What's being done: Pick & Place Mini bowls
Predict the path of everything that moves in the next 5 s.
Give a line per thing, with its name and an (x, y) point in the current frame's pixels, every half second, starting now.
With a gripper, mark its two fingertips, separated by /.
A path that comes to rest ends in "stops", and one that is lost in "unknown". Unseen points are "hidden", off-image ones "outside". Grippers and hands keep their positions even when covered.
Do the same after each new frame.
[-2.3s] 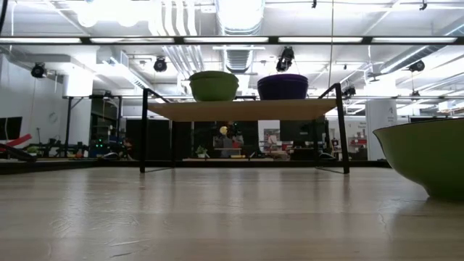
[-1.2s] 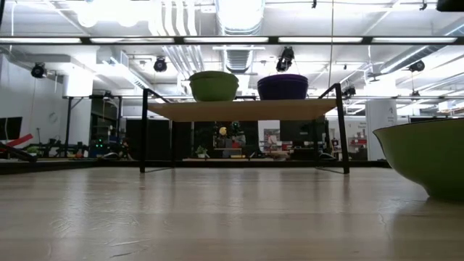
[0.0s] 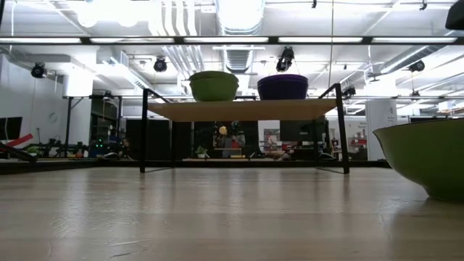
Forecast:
green ceramic bowl: (451, 158) (454, 153) (448, 140) (391, 94) (303, 32) (274, 18) (245, 5) (243, 4) (232, 2) (226, 2) (219, 3)

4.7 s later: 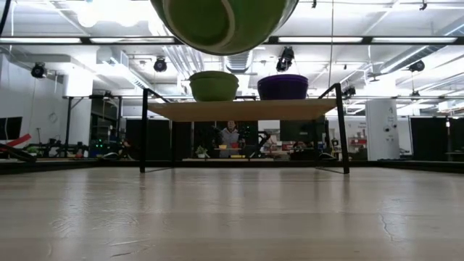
green ceramic bowl: (224, 1) (214, 4) (212, 6) (213, 16) (216, 26) (215, 28) (214, 31) (207, 34) (197, 48) (189, 66) (177, 76)
robot's left gripper: outside outside outside (147, 13)/(131, 4) (151, 15)/(136, 6) (157, 27)/(135, 13) (162, 21)/(133, 1) (155, 27)/(137, 15) (143, 20)/(140, 19) (147, 51)/(146, 51) (153, 61)/(153, 61)

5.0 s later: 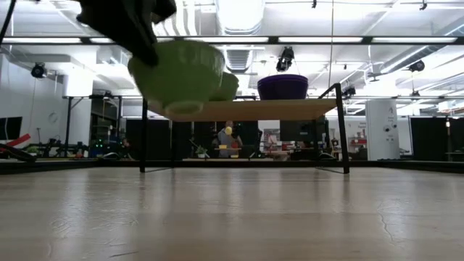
green ceramic bowl: (177, 76) (186, 32) (198, 33) (204, 50) (208, 64) (210, 72) (210, 74) (211, 76) stops
robot's left gripper: (153, 61)/(153, 61) (176, 11)/(176, 11) (200, 26)/(199, 26) (204, 43)/(204, 43) (207, 63)/(207, 63) (211, 72)/(211, 72) (209, 74)/(209, 74) (210, 69)/(210, 69) (214, 57)/(214, 57) (216, 63)/(217, 64) (215, 58)/(216, 59)
robot's right gripper: outside (285, 18)/(280, 24) (274, 36)/(271, 39) (271, 39)/(268, 42) (268, 45)/(266, 47) (267, 46)/(266, 48) (266, 47)/(265, 49) (267, 50)/(265, 51) stops

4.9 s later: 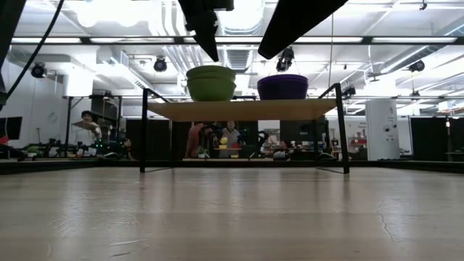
robot's left gripper: (215, 61)/(215, 62) (211, 45)/(211, 45) (195, 25)/(195, 25) (161, 3)/(161, 3) (142, 30)/(142, 30) (116, 38)/(116, 38) (86, 24)/(86, 24) (83, 29)/(83, 29) (91, 47)/(91, 47) (92, 53)/(92, 53) (92, 54)/(92, 54)
robot's right gripper: (267, 52)/(266, 54) (271, 58)/(271, 58) (260, 34)/(260, 34) outside (310, 10)/(310, 10) (348, 2)/(348, 2) (381, 15)/(381, 15) (388, 26)/(388, 26) (405, 43)/(405, 43) (395, 61)/(395, 61) (395, 61)/(395, 61)

